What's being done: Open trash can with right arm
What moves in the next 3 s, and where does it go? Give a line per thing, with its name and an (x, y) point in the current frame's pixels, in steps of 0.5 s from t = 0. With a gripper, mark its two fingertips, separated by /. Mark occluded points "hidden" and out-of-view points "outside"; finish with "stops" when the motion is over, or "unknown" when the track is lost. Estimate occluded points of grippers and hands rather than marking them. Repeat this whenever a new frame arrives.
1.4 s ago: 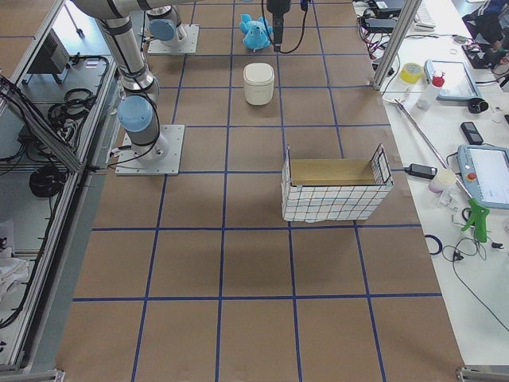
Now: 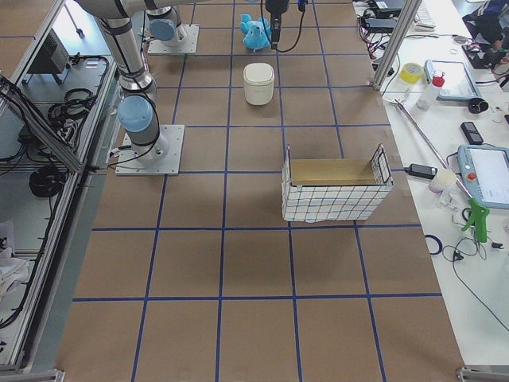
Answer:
white trash can lid: (258, 72) (258, 72) (258, 72) (258, 72) (258, 72) (258, 66) (258, 59)
black robot gripper: (274, 49)/(276, 49) (265, 60)/(267, 60) (260, 67)/(263, 67) (258, 72)/(260, 72) (256, 77)/(258, 77) (265, 66)/(267, 66) (276, 53)/(278, 53)

